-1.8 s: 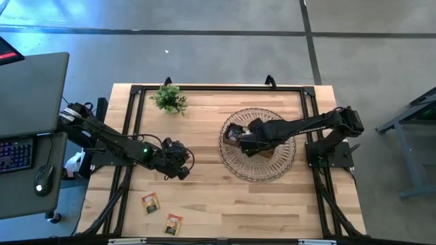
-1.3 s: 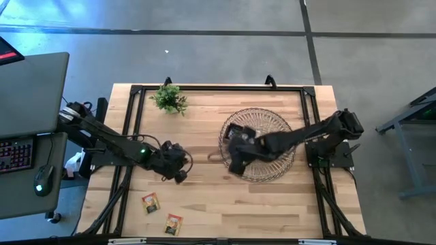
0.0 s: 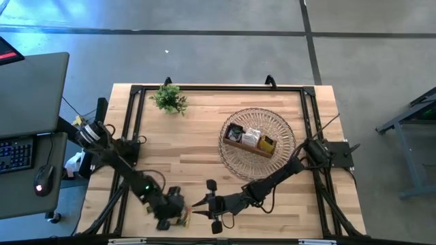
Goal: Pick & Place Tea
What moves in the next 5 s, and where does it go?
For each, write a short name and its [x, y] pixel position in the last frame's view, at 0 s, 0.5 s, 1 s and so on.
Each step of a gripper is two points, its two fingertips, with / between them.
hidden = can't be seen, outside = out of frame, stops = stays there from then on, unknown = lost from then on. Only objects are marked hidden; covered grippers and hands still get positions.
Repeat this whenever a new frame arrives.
yellow and red tea packet: [183, 216] [198, 182] [199, 182] [199, 181] [208, 177] stops
robot's left gripper: [180, 215]/[179, 217] [198, 183]/[199, 184] [195, 173]/[195, 175] [194, 176]/[195, 178] [191, 190]/[191, 192] [204, 173]/[204, 175] [203, 175]/[203, 177] [203, 177]/[203, 178] [203, 176]/[203, 178] [203, 176]/[203, 178] [203, 180]/[204, 181]
robot's right gripper: [193, 213]/[193, 208] [199, 196]/[199, 191] [200, 191]/[202, 187] [204, 188]/[205, 185] [212, 186]/[213, 182] [215, 188]/[216, 184] [214, 176]/[215, 172] [215, 185]/[216, 181] [216, 185]/[219, 183] [214, 183]/[217, 182] [211, 183]/[214, 181]

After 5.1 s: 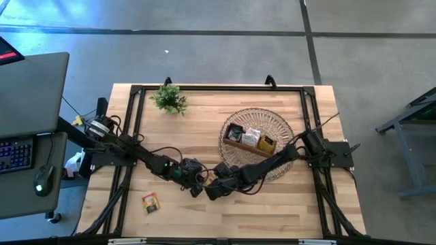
yellow and red tea packet: [210, 178] hidden hidden hidden hidden hidden hidden hidden [267, 142] stops
yellow and red tea packet: [151, 203] [151, 203] [151, 203] [151, 203] [151, 203] [151, 203] [151, 203] [151, 203] [154, 199] [169, 182] [185, 164]
robot's left gripper: [203, 180]/[204, 181] [202, 180]/[203, 181] [200, 176]/[201, 178] [202, 163]/[203, 164] [201, 157]/[202, 159] [199, 158]/[200, 159] [173, 182]/[174, 184] [144, 204]/[145, 205] [152, 208]/[152, 209] [181, 174]/[182, 175] [190, 156]/[191, 157]
robot's right gripper: [212, 183]/[214, 181] [224, 179]/[225, 179] [262, 149]/[262, 149] [269, 137]/[269, 137] [267, 140]/[266, 138] [265, 138]/[264, 135] [225, 164]/[225, 159] [207, 182]/[207, 177] [208, 180]/[208, 175] [208, 173]/[208, 169] [212, 156]/[214, 154]

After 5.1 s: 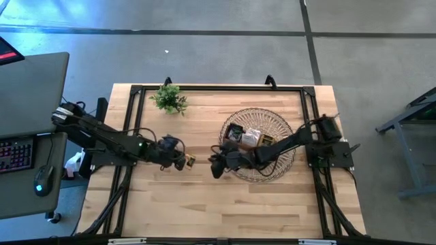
robot's left gripper: [186, 154]/[187, 155] [178, 155]/[179, 155] [178, 158]/[180, 159] [179, 165]/[180, 166] [180, 166]/[181, 167] [177, 165]/[178, 166] [177, 164]/[178, 165] [177, 158]/[178, 160] stops
robot's right gripper: [209, 158]/[211, 156] [199, 164]/[202, 162] [192, 162]/[195, 161] [195, 165]/[198, 165] [194, 165]/[196, 164] [197, 166]/[197, 166] [228, 152]/[228, 152] [260, 137]/[260, 137] [259, 138]/[259, 137] [264, 142]/[264, 142] [267, 145]/[267, 145]

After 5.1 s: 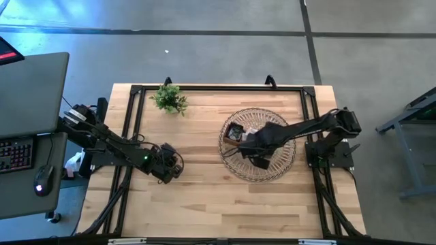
robot's left gripper: [177, 158]/[178, 159] [177, 158]/[178, 159] [177, 158]/[178, 159] [174, 156]/[175, 158] [167, 139]/[167, 141] [154, 140]/[153, 142] [159, 144]/[158, 146] [165, 155]/[165, 157] [168, 155]/[167, 157] [173, 143]/[173, 145] [173, 142]/[173, 144]
robot's right gripper: [266, 146]/[266, 146] [268, 148]/[268, 148] [268, 148]/[268, 147] [268, 142]/[270, 136] [267, 149]/[268, 142] [282, 148]/[281, 141] [285, 144]/[284, 137] [285, 147]/[283, 140] [278, 150]/[277, 143] [276, 153]/[275, 146] [276, 156]/[275, 150]

